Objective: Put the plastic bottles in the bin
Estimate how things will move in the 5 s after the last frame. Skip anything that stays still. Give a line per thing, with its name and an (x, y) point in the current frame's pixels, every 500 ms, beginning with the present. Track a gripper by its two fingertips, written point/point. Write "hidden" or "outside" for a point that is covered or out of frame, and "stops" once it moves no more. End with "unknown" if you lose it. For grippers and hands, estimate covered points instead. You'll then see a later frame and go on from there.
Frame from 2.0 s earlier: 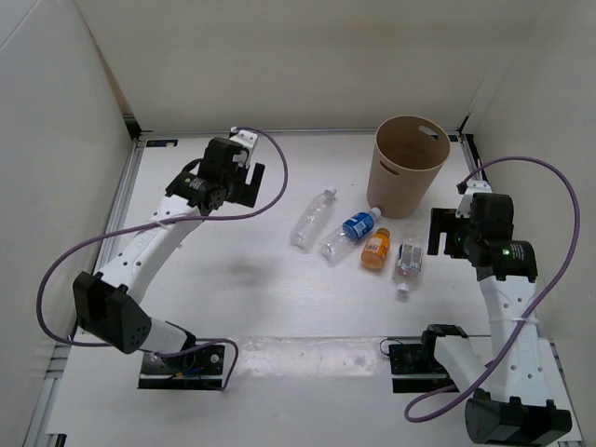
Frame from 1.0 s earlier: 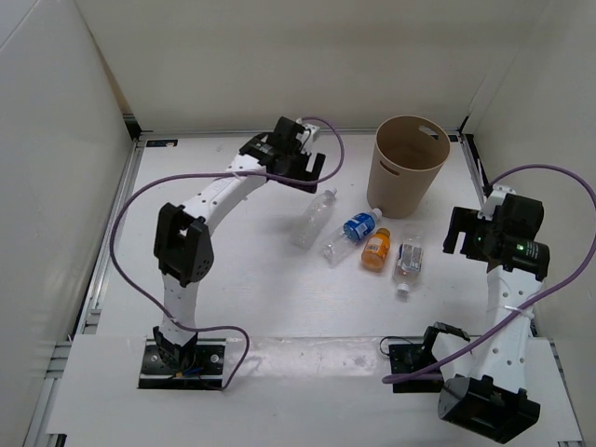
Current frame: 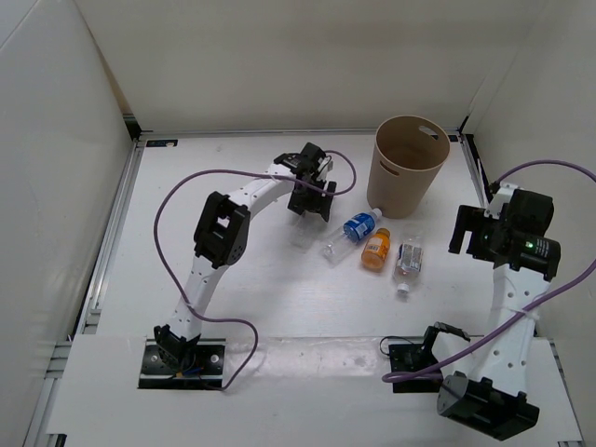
clear unlabeled bottle: (311, 219) (298, 144) (328, 78) (378, 81) (399, 110) (409, 140) (414, 164) (407, 160) (404, 159) (408, 160) (409, 164)
robot's left gripper: (306, 217)/(327, 220) (294, 172)/(312, 172) (326, 39)/(344, 36) (385, 97)/(400, 92) (390, 108)/(409, 105) (386, 110)/(412, 107) (356, 104)/(385, 111) (264, 168)/(293, 172) (249, 179)/(279, 182) (235, 184)/(266, 186) (231, 195)/(262, 196)
robot's right gripper: (453, 244)/(488, 251) (454, 240)/(490, 248) (458, 239)/(493, 248) (456, 241)/(491, 251) (454, 241)/(489, 250) (454, 241)/(489, 250) (440, 239)/(473, 246) (413, 248)/(441, 253) (410, 244)/(434, 255) (407, 249)/(431, 262) (401, 246)/(426, 257)

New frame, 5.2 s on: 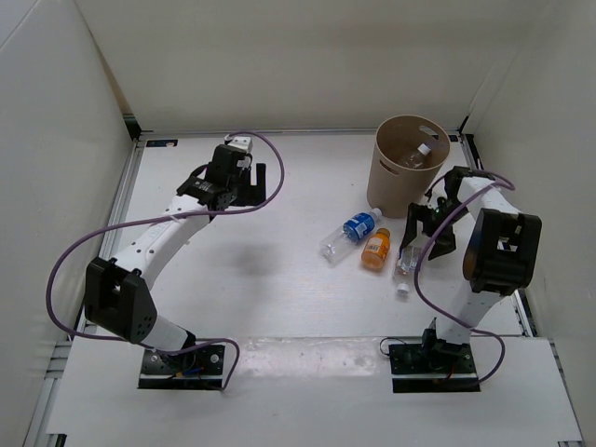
clear bottle with white label: (409, 262) (413, 263) (437, 233) (466, 198) (475, 149) (446, 75) (413, 103) (397, 146) (390, 152) stops
robot's left gripper: (231, 195)/(261, 196) (230, 197)/(260, 198) (229, 197)/(260, 198) (240, 195)/(269, 194) (246, 191)/(275, 191) (243, 195)/(273, 194) (239, 198)/(269, 198) (239, 199)/(269, 198) (272, 189)/(299, 195) (313, 208)/(336, 220) (338, 218)/(359, 232)
robot's right gripper: (402, 249)/(428, 259) (401, 260)/(427, 264) (421, 267)/(440, 274) (456, 226)/(474, 239) (468, 133)/(489, 140) (424, 87)/(445, 88) (408, 107)/(428, 109) (446, 89)/(475, 96) (465, 124)/(490, 135) (477, 146)/(499, 161) (478, 152)/(498, 167)

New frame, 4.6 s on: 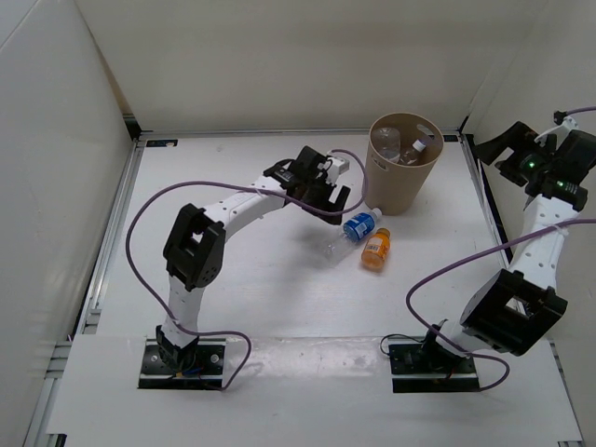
blue-labeled bottle: (350, 235) (350, 235) (351, 235) (335, 220) (318, 173) (341, 88) (381, 71) (411, 96) (412, 127) (408, 147) (399, 149)
robot's left gripper: (318, 210)/(341, 222) (340, 225)/(360, 238) (337, 238)/(357, 248) (335, 238)/(349, 243) (297, 193)/(314, 194) (329, 86)/(346, 86) (379, 97)/(397, 97) (402, 113)/(421, 116) (394, 136)/(413, 141) (383, 129)/(411, 136) (277, 101)/(310, 101)
robot's right gripper: (476, 147)/(497, 162) (480, 153)/(499, 168) (483, 157)/(502, 173) (487, 158)/(504, 176) (484, 161)/(499, 180) (481, 164)/(496, 183) (482, 164)/(497, 183) (483, 166)/(498, 185) (487, 166)/(501, 185) (488, 165)/(502, 185) (496, 154)/(516, 173)

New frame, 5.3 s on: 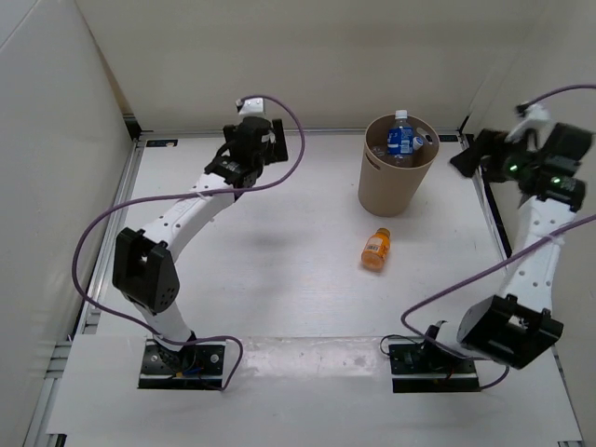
orange bottle: (375, 250) (375, 250) (375, 250) (375, 250) (375, 250) (376, 250) (373, 248) (355, 239) (340, 227) (331, 215) (329, 209)
robot's left gripper: (247, 149)/(278, 145) (240, 172)/(270, 167) (228, 190)/(259, 186) (213, 194)/(244, 190) (207, 198)/(238, 196) (204, 201)/(235, 200) (200, 204)/(231, 203) (200, 206)/(232, 204) (240, 199)/(269, 199) (316, 179)/(338, 189) (317, 206)/(338, 216)
robot's right gripper: (452, 160)/(479, 162) (386, 243)/(403, 238) (384, 244)/(403, 253) (381, 246)/(399, 262) (376, 241)/(394, 259) (368, 243)/(389, 258) (370, 250)/(383, 257) (383, 256)/(384, 256) (389, 245)/(400, 255) (429, 222)/(441, 232) (445, 230)/(454, 244)

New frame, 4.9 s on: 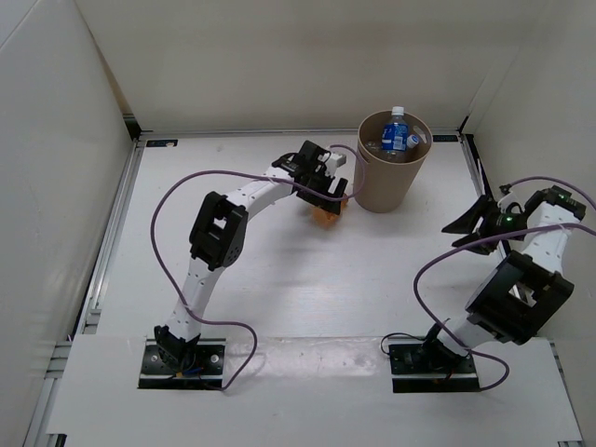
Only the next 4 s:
orange bottle: (329, 210) (329, 206) (327, 140) (355, 94) (383, 106) (392, 142) (399, 151) stops
robot's left gripper: (318, 203)/(339, 213) (321, 207)/(337, 213) (312, 164)/(330, 166) (348, 68)/(367, 70) (379, 119)/(396, 118) (369, 122)/(393, 126) (235, 91)/(267, 92) (163, 213)/(195, 204) (163, 229)/(193, 218)
robot's right gripper: (443, 230)/(453, 243) (448, 231)/(456, 245) (443, 232)/(452, 246) (442, 232)/(450, 246) (445, 231)/(452, 246) (445, 228)/(456, 250) (456, 190)/(477, 208) (436, 187)/(457, 200) (417, 193)/(443, 197)

